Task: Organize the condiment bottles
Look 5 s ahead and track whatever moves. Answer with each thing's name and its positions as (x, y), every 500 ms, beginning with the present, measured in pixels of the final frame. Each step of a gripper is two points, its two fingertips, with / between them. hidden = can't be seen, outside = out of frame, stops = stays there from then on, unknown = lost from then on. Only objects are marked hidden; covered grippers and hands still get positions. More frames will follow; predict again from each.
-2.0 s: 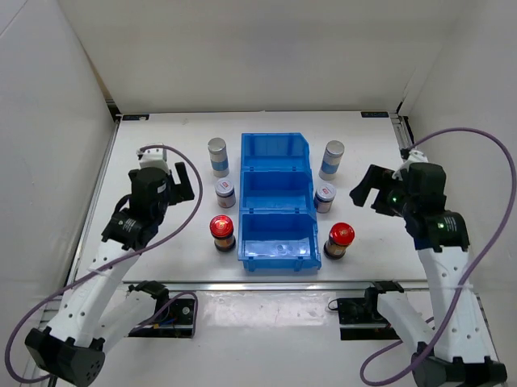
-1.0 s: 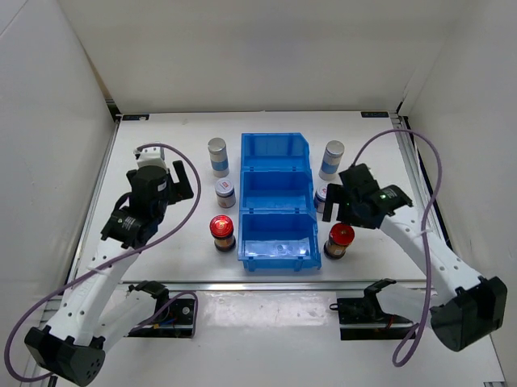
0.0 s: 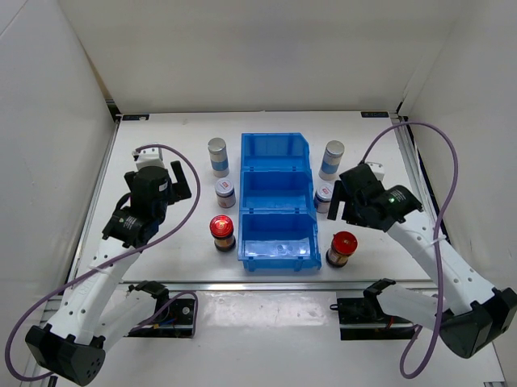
red-lidded sauce jar: (342, 249) (342, 248) (343, 245) (322, 221) (305, 233) (297, 236) stops
red-lidded sauce jar: (223, 233) (223, 233) (223, 233) (223, 233) (223, 233) (223, 233) (223, 233) (223, 233) (217, 231) (239, 208) (256, 234)
robot's left gripper: (153, 187)/(182, 181) (153, 187)/(182, 181) (153, 187)/(182, 181) (153, 187)/(182, 181) (157, 188)/(186, 182) (185, 201)/(212, 198) (202, 217)/(227, 217) (208, 226)/(234, 226) (205, 221)/(227, 221) (219, 191)/(243, 191) (248, 226)/(270, 229)
robot's right gripper: (334, 215)/(365, 221) (327, 240)/(357, 247) (335, 239)/(358, 244) (315, 218)/(338, 220) (292, 231)/(315, 230) (283, 231)/(313, 231) (288, 215)/(319, 215) (294, 221)/(325, 222) (298, 221)/(329, 222) (312, 220)/(344, 222) (320, 219)/(353, 221)

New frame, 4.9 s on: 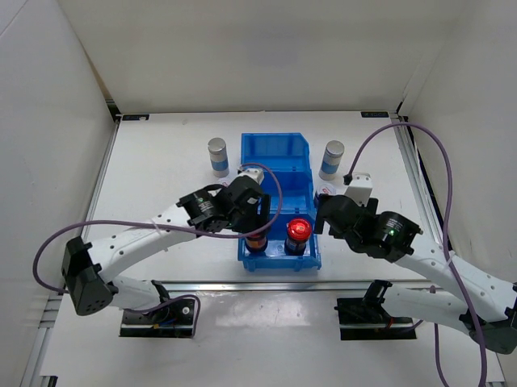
small white-lidded jar: (324, 198) (324, 198) (324, 198) (324, 198) (325, 196) (309, 177) (300, 178) (298, 190) stops
robot's left gripper: (245, 224)/(268, 227) (251, 227)/(273, 231) (257, 198)/(286, 204) (169, 155)/(200, 152) (182, 173)/(210, 173) (189, 173)/(217, 174) (192, 173)/(219, 174) (194, 173)/(221, 174) (205, 179)/(231, 181) (213, 189)/(237, 191) (218, 192)/(232, 193)
robot's right gripper: (320, 219)/(352, 221) (329, 214)/(360, 217) (312, 194)/(340, 196) (312, 197)/(337, 198) (317, 192)/(335, 194) (297, 165)/(317, 164) (287, 189)/(305, 187) (288, 189)/(307, 188) (285, 193)/(308, 191) (295, 170)/(325, 172) (313, 181)/(344, 184)

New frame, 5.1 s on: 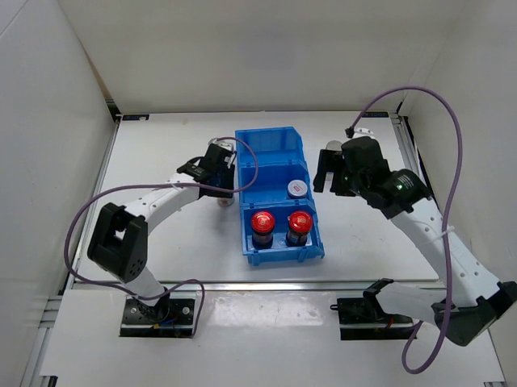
small white-lidded jar: (225, 192) (225, 192) (225, 192) (225, 192) (220, 191) hidden (257, 186) (259, 189) stops
robot's left gripper: (217, 192)/(229, 193) (212, 148)/(225, 149) (210, 175)/(234, 174) (212, 184)/(233, 182) (211, 185)/(230, 184) (234, 144)/(255, 142) (247, 183)/(266, 184) (249, 180)/(272, 182) (206, 135)/(236, 137) (190, 171)/(218, 176) (192, 167)/(219, 171)
robot's right gripper: (315, 181)/(347, 184) (325, 191)/(357, 193) (331, 196)/(363, 198) (335, 202)/(368, 203) (336, 202)/(369, 203) (339, 203)/(372, 205) (342, 207)/(375, 208) (339, 207)/(373, 207) (335, 170)/(367, 173) (322, 137)/(350, 141) (325, 153)/(342, 155)

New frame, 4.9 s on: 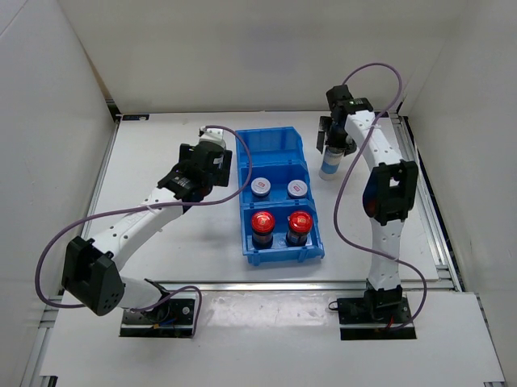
tall silver-capped shaker with blue label: (331, 160) (326, 131) (305, 131) (287, 145) stops
tall silver-capped shaker with blue label: hidden hidden hidden hidden hidden hidden hidden (218, 158) (236, 137) (255, 125) (255, 145)
robot's left gripper: (192, 167)/(219, 171) (192, 167)/(220, 171) (192, 165)/(219, 169) (191, 165)/(219, 169) (194, 168)/(221, 173) (201, 159)/(227, 161) (203, 141)/(228, 140) (208, 150)/(225, 148) (218, 117)/(237, 115) (247, 119)/(266, 120) (247, 135)/(265, 136)
robot's right gripper: (324, 152)/(344, 155) (329, 138)/(348, 141) (292, 118)/(310, 118) (282, 145)/(299, 144) (310, 133)/(340, 133) (331, 208)/(361, 207) (340, 221)/(370, 220) (334, 223)/(364, 222) stops

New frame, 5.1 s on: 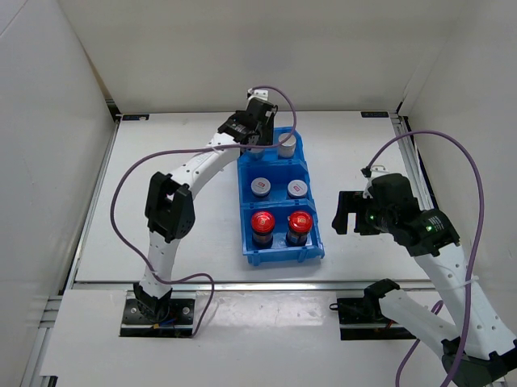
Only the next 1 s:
robot's left gripper: (246, 137)/(265, 139) (236, 141)/(261, 141) (147, 165)/(181, 162)
robot's right gripper: (333, 223)/(363, 222) (334, 223)/(364, 222) (347, 219)/(379, 219)

